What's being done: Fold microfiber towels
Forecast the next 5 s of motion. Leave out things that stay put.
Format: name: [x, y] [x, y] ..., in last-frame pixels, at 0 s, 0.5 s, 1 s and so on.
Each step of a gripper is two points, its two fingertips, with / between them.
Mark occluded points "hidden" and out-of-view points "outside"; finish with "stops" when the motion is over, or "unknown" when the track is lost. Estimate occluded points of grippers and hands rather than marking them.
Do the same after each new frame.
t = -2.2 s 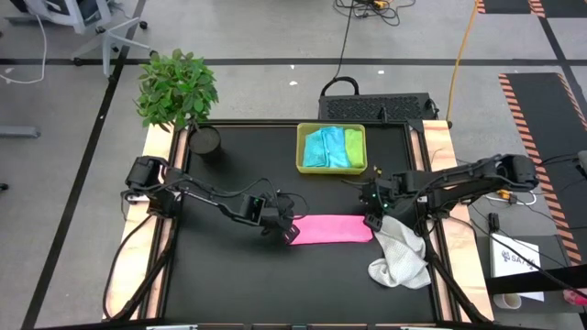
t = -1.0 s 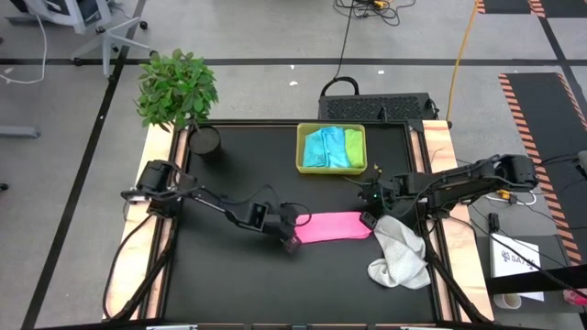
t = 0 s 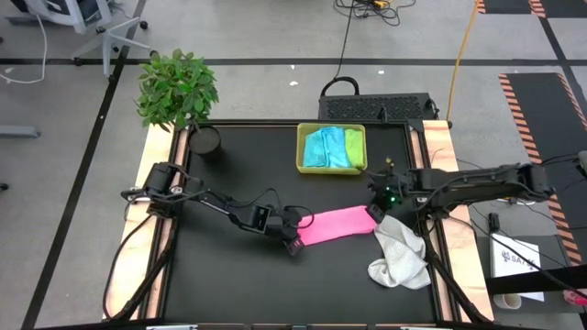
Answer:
pink microfiber towel: [336, 224] [330, 221] [321, 220] [313, 220] stops
left gripper: [295, 251]/[300, 246] [296, 249]/[301, 244] [298, 247]/[302, 242] [299, 246]/[304, 240] [285, 246]/[293, 237] [281, 246]/[291, 237] [279, 247]/[290, 237] [280, 247]/[291, 237] [280, 245]/[291, 235] [285, 243]/[294, 232] [294, 242]/[300, 229]
right gripper: [368, 210]/[371, 214] [355, 202]/[359, 205] [332, 207]/[335, 210] [308, 212]/[312, 215] [307, 212]/[311, 215] [303, 215]/[317, 225] [304, 219]/[322, 230] [308, 222]/[326, 233] [310, 224]/[328, 235] [313, 222]/[331, 234] [319, 218]/[336, 232]

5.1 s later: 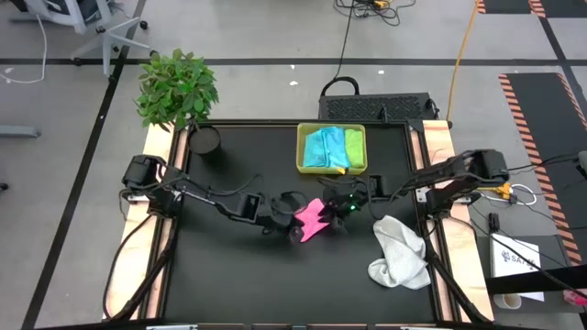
left gripper: [295, 242]/[301, 228] [291, 242]/[297, 234] [298, 244]/[303, 238] [297, 245]/[302, 240] [296, 246]/[301, 241] [295, 247]/[300, 242] [295, 247]/[300, 242] [295, 247]/[300, 242] [287, 257]/[292, 252] stops
right gripper: [320, 217]/[338, 231] [322, 210]/[338, 225] [323, 208]/[338, 223] [324, 213]/[341, 229] [325, 218]/[343, 234] [326, 223]/[345, 240] [321, 216]/[342, 234] [316, 223]/[335, 239] [314, 219]/[334, 237] [310, 216]/[329, 230] [307, 217]/[327, 234]

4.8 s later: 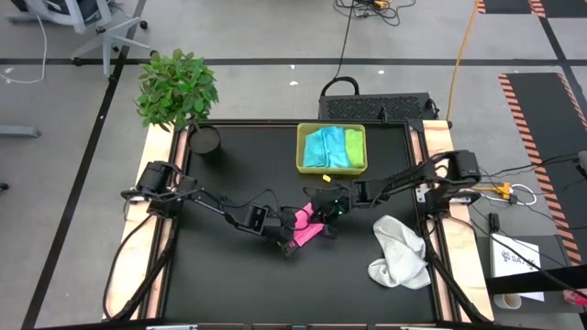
left gripper: [289, 254]/[293, 248] [285, 260]/[294, 251] [294, 244]/[299, 227] [301, 243]/[305, 222] [301, 248]/[305, 226] [299, 252]/[302, 229] [297, 254]/[301, 232] [297, 253]/[301, 231] [298, 251]/[301, 230] stops
right gripper: [308, 220]/[328, 237] [306, 212]/[324, 230] [306, 209]/[323, 228] [306, 209]/[323, 228] [310, 210]/[326, 228] [315, 211]/[330, 227] [321, 211]/[335, 228] [324, 212]/[340, 230] [327, 213]/[344, 233] [330, 214]/[348, 236] [316, 210]/[333, 229]

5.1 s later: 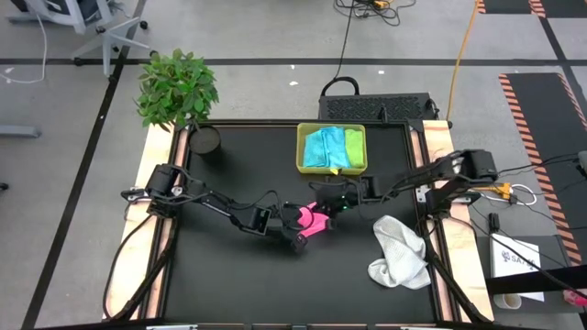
right gripper: [313, 210]/[329, 228] [305, 216]/[322, 232] [309, 209]/[325, 227] [314, 208]/[331, 227] [320, 212]/[338, 232] [324, 213]/[341, 232] [329, 215]/[345, 233] [326, 216]/[340, 230] [320, 216]/[329, 226] [316, 217]/[324, 225] [317, 218]/[324, 225]

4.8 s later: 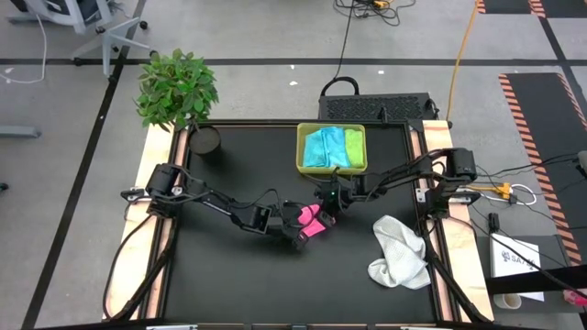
pink microfiber towel: [312, 220] [310, 221] [313, 214] [317, 184] [313, 153] [314, 144] [314, 150] [311, 152] stops
left gripper: [299, 247]/[303, 239] [296, 241]/[300, 224] [289, 242]/[296, 228] [282, 245]/[292, 235] [281, 245]/[291, 235] [281, 245]/[291, 235] [282, 245]/[292, 235] [282, 243]/[292, 233] [283, 240]/[293, 230] stops
right gripper: [317, 218]/[324, 225] [317, 218]/[324, 225] [322, 208]/[329, 216] [327, 179]/[334, 188] [322, 149]/[328, 156] [322, 140]/[328, 146] [320, 145]/[326, 151] [314, 147]/[319, 153] [309, 147]/[314, 152] [310, 149]/[316, 157] [309, 142]/[316, 151]

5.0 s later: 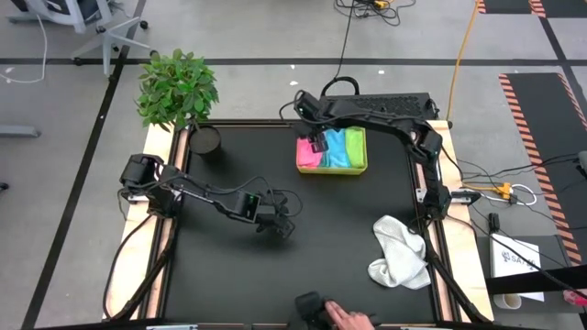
white microfiber towel: [400, 255] [400, 255] [400, 255] [400, 255] [400, 255] [400, 255] [400, 255] [400, 255] [399, 255] [390, 260] [377, 256]
right gripper: [309, 142]/[316, 151] [311, 147]/[317, 157] [311, 148]/[316, 157] [321, 155]/[326, 164] [365, 185]/[376, 197] [377, 209]/[390, 222] [388, 233]/[404, 247] [398, 253]/[414, 269] [402, 261]/[410, 270] [397, 268]/[403, 275] [387, 264]/[393, 270]

